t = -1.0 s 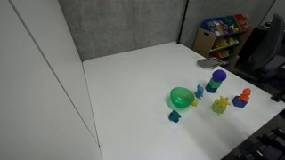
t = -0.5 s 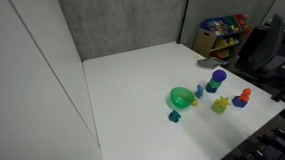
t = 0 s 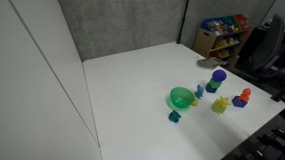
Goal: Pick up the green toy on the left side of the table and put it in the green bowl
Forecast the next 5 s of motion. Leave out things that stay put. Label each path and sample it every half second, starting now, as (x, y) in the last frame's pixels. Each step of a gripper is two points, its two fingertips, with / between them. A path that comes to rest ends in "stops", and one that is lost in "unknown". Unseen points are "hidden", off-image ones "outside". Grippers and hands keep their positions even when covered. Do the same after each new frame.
dark teal green toy animal: (175, 116) (175, 116) (175, 116) (175, 116) (175, 116) (175, 116) (175, 116) (175, 116) (175, 116) (174, 114) (174, 110)
gripper: (279, 64)/(269, 74) (256, 71)/(247, 79) (235, 79)/(226, 87) (215, 93)/(205, 102) (201, 105)/(191, 114) (194, 109)/(184, 118) (189, 106)/(179, 115) (183, 109)/(173, 118) (182, 109)/(172, 118) (180, 113)/(176, 118) (178, 112)/(177, 113)

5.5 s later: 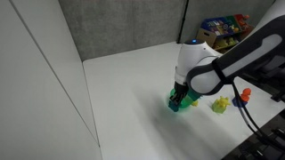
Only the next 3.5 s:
dark teal green toy animal: (174, 105) (175, 94) (181, 93) (184, 98) (182, 98) stops
gripper: (178, 105)/(178, 105) (178, 92)/(178, 92) (186, 90)/(185, 90) (194, 89)/(187, 92) (199, 82)/(187, 87) (210, 72)/(198, 77) (225, 62)/(213, 66) (249, 51)/(236, 54)

